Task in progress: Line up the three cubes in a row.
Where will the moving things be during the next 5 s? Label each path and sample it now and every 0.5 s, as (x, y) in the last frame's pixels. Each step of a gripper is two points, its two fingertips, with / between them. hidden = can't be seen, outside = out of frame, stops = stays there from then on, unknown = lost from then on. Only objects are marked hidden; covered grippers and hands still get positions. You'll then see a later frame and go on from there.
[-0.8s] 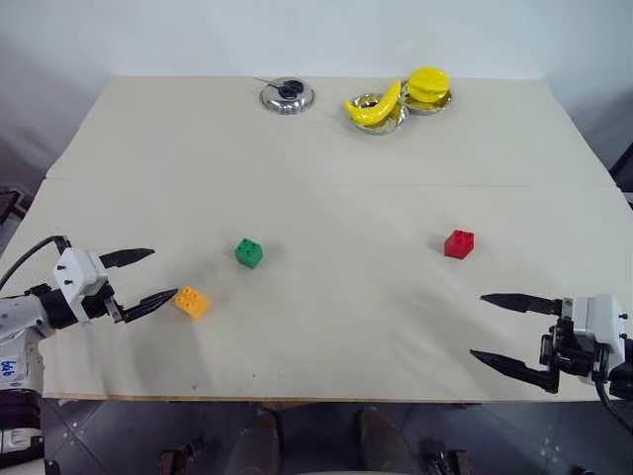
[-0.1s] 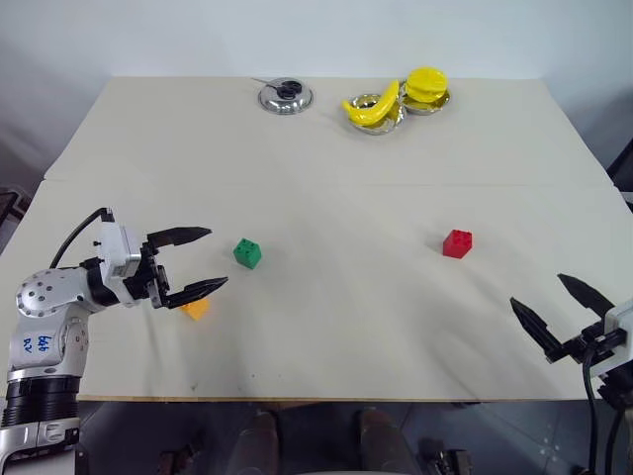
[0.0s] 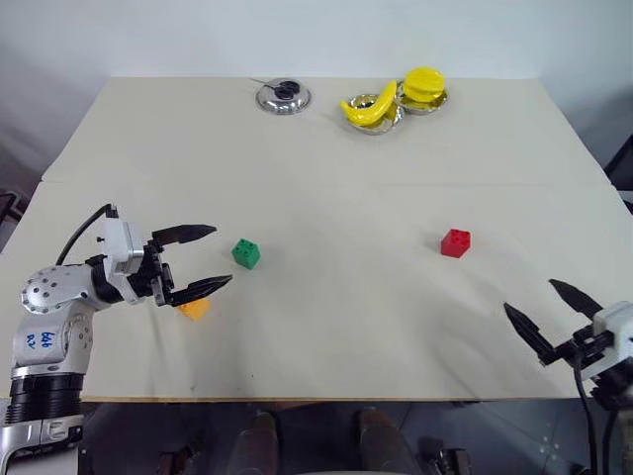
red cube: (455, 243) (457, 243) (451, 245) (409, 260) (380, 270) (378, 271) (381, 271) (384, 272) (387, 272) stops
green cube: (245, 253) (247, 253) (243, 255) (242, 255) (241, 255) (241, 255) (243, 255) (247, 254) (251, 253) (288, 257) (333, 270)
left gripper: (217, 229)/(232, 276) (238, 240)/(249, 292) (244, 247)/(253, 302) (242, 255)/(251, 309) (236, 256)/(248, 307) (147, 272)/(170, 307) (124, 275)/(151, 299) (180, 261)/(203, 280) (236, 246)/(255, 261) (285, 245)/(295, 262) (333, 256)/(336, 277)
right gripper: (549, 280)/(503, 303) (491, 244)/(466, 274) (458, 234)/(443, 259) (411, 250)/(404, 272) (375, 252)/(377, 285) (406, 247)/(409, 294) (427, 252)/(430, 304) (424, 260)/(425, 313) (420, 268)/(421, 323) (429, 275)/(428, 330) (441, 279)/(439, 333)

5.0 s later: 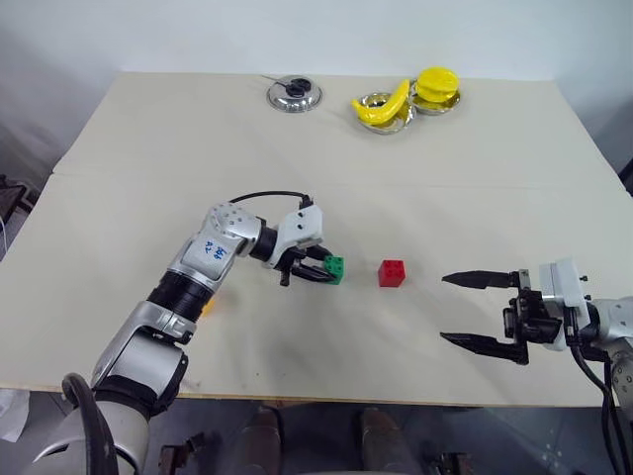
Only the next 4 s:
orange cube: (197, 300) (196, 300) (196, 300) (191, 303) (191, 302) (192, 302) (229, 285) (283, 263) (273, 264)
left gripper: (333, 256)/(336, 277) (322, 239)/(324, 268) (312, 222)/(312, 259) (238, 231)/(249, 273) (208, 263)/(231, 294) (187, 288)/(215, 307) (226, 274)/(248, 294) (285, 252)/(292, 277) (276, 254)/(283, 277)
right gripper: (441, 279)/(439, 333) (440, 277)/(437, 332) (438, 274)/(435, 330) (425, 273)/(425, 330) (419, 279)/(421, 337) (412, 284)/(415, 345) (433, 286)/(429, 343) (449, 294)/(444, 354) (455, 295)/(446, 354)

